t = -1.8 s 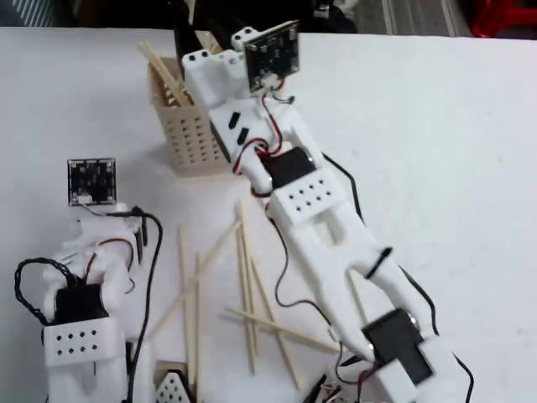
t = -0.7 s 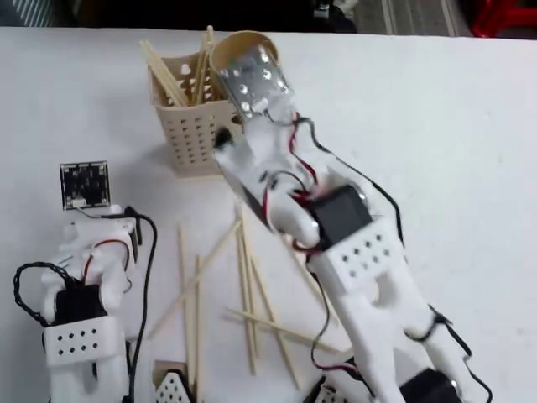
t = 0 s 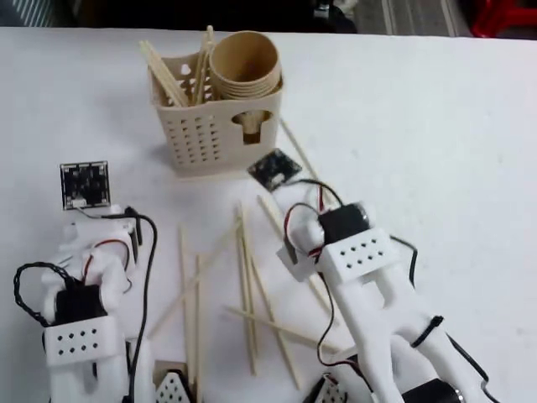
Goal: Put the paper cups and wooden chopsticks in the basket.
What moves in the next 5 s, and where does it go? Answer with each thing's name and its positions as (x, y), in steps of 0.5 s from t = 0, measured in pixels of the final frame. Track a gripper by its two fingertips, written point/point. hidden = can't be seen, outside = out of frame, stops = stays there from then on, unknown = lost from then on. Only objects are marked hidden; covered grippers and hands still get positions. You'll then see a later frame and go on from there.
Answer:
wooden chopstick: (298, 260) hidden hidden (315, 247) (320, 246) (321, 246) (316, 242) (315, 235) (323, 225) (330, 215) (346, 198)
wooden chopstick: (312, 228) (312, 228) (313, 228) (314, 228) (329, 237) (326, 232) (326, 236) (327, 240) (328, 238) stops
wooden chopstick: hidden (346, 265) (346, 265) (346, 265) (347, 267) (346, 266) (345, 264) (345, 261) (346, 255) (348, 249) hidden
right gripper: (287, 256)/(317, 239) (279, 267)/(309, 250) (293, 257)/(317, 244) (306, 247)/(326, 238) (328, 240)/(344, 235) (324, 244)/(341, 239) (317, 243)/(330, 239) (317, 238)/(327, 235) (326, 229)/(335, 226) (334, 220)/(343, 218) (344, 194)/(354, 192)

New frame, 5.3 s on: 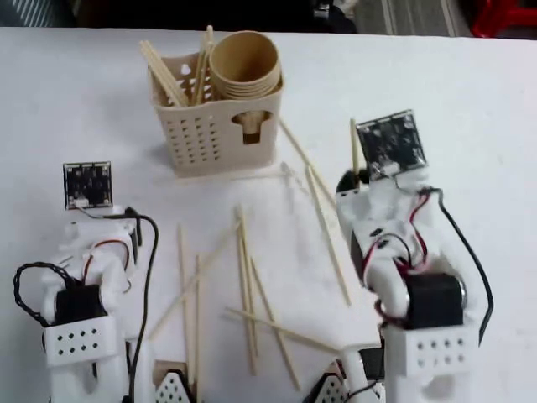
wooden chopstick: (358, 185) (310, 91) (203, 52) (191, 88) (172, 111) stops
wooden chopstick: (195, 280) (195, 280) (195, 280) (195, 280) (195, 280) (195, 280) (195, 280) (195, 280) (193, 282) (192, 287) (192, 291)
wooden chopstick: (199, 331) (199, 331) (199, 331) (199, 331) (199, 331) (199, 331) (199, 331) (199, 331) (193, 327) (188, 324) hidden
left gripper: (124, 223)/(134, 222) (126, 224)/(135, 222) (126, 224)/(135, 222) (126, 224)/(135, 222) (119, 221)/(138, 216) (134, 235)/(177, 243) (158, 254)/(201, 269) (171, 265)/(206, 280) (182, 265)/(203, 274) (190, 255)/(198, 257) (194, 233)/(200, 235)
right gripper: (350, 171)/(362, 170) (310, 70)/(321, 68) (196, 18)/(210, 16) (183, 60)/(216, 44) (249, 120)/(284, 107) (314, 182)/(347, 177) (329, 198)/(360, 198) (330, 200)/(361, 200) stops

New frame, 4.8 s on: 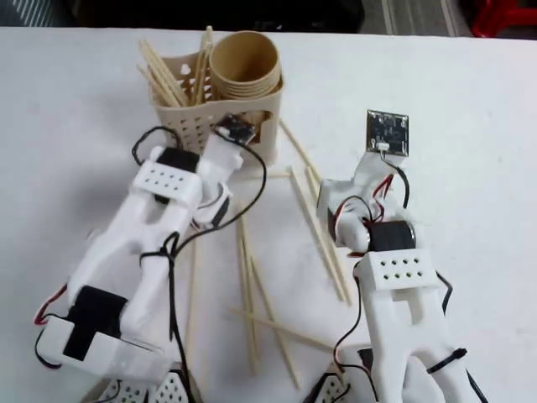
wooden chopstick: hidden hidden (174, 217) (178, 153) (182, 90) (185, 59) (175, 94) stops
wooden chopstick: hidden hidden (164, 239) (173, 172) (182, 104) (187, 71) (171, 109) hidden (171, 109) stops
left gripper: (190, 243)/(196, 246) (200, 217)/(206, 219) (191, 172)/(199, 175) (187, 107)/(195, 108) (182, 41)/(192, 42) (180, 12)/(196, 10) (148, 47)/(177, 45) (133, 90)/(163, 89) (126, 137)/(152, 137) (127, 180)/(146, 177) (129, 205)/(143, 202)
right gripper: (330, 200)/(361, 200) (338, 198)/(368, 201) (338, 198)/(368, 201) (338, 198)/(368, 201) (338, 198)/(368, 201) (338, 198)/(368, 201) (330, 206)/(361, 206) (315, 226)/(346, 221) (307, 240)/(339, 232) (303, 241)/(335, 232) (302, 240)/(331, 230)

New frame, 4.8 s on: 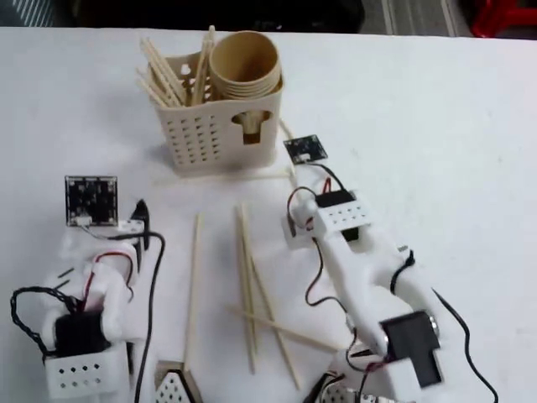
wooden chopstick: (329, 236) (327, 238) (322, 241) (311, 246) (309, 247) (310, 251) (314, 257) (317, 263) (317, 263) (310, 254) (322, 233)
wooden chopstick: (316, 234) (315, 238) (311, 245) (297, 258) (297, 258) (296, 259) (295, 260) (294, 261) (291, 261) (300, 254) (318, 233)
left gripper: (128, 201)/(142, 199) (130, 209)/(144, 206) (132, 216)/(146, 213) stops
right gripper: (299, 241)/(331, 230) (308, 238)/(331, 231) (317, 233)/(333, 229) (318, 227)/(338, 222) (291, 236)/(316, 228) (287, 239)/(314, 229) (298, 237)/(325, 228) (309, 235)/(336, 227) (287, 254)/(316, 243) (292, 243)/(307, 238) (312, 225)/(323, 221)

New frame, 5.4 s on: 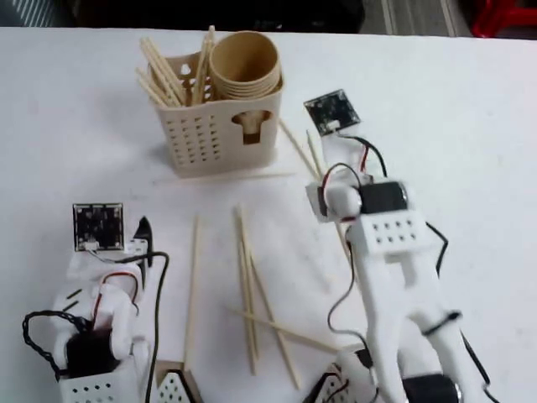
wooden chopstick: (335, 213) (300, 134) (238, 56) (194, 53) (192, 82) (184, 91) (177, 100) (172, 105) stops
wooden chopstick: (333, 213) (297, 134) (234, 56) (191, 53) (189, 82) (181, 93) (174, 104) (169, 111) stops
wooden chopstick: (246, 294) (246, 294) (246, 294) (246, 294) (246, 294) (246, 294) (246, 294) (249, 292) (256, 283) (246, 243) (217, 160)
wooden chopstick: (274, 319) (274, 319) (274, 319) (274, 319) (274, 319) (274, 319) (274, 319) (271, 319) (264, 314) (254, 278) (226, 198)
wooden chopstick: (287, 331) (287, 331) (287, 331) (287, 331) (287, 331) (287, 331) (287, 331) (289, 331) (292, 337) (285, 357) (279, 369)
right gripper: (330, 210)/(339, 207) (288, 113)/(302, 110) (226, 29)/(244, 26) (181, 5)/(201, 2) (182, 36)/(218, 29) (204, 126)/(236, 116) (227, 216)/(253, 204) (242, 269)/(262, 258) (245, 262)/(256, 257) (234, 228)/(243, 224) (204, 142)/(218, 137)

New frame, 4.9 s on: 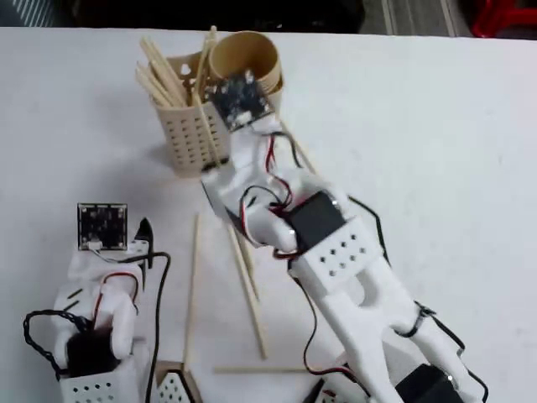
wooden chopstick: (225, 186) (193, 85) (184, 53) (183, 63) (180, 77) (177, 92) (175, 101) stops
wooden chopstick: (235, 222) (199, 119) (187, 75) (186, 84) (181, 95) (175, 106) (172, 113) stops
left gripper: (133, 220)/(144, 218) (133, 220)/(144, 218) (133, 220)/(144, 218) (134, 221)/(147, 221) (136, 225)/(155, 226) (139, 228)/(163, 232) (148, 234)/(174, 239) (166, 244)/(190, 250) (185, 254)/(206, 260) (187, 258)/(213, 267) (188, 260)/(216, 270)
right gripper: (211, 165)/(223, 161) (180, 62)/(197, 56) (165, 17)/(185, 11) (188, 42)/(210, 37) (237, 98)/(260, 95) (286, 153)/(310, 152) (317, 186)/(342, 186) (321, 184)/(345, 186) (326, 183)/(347, 186) stops

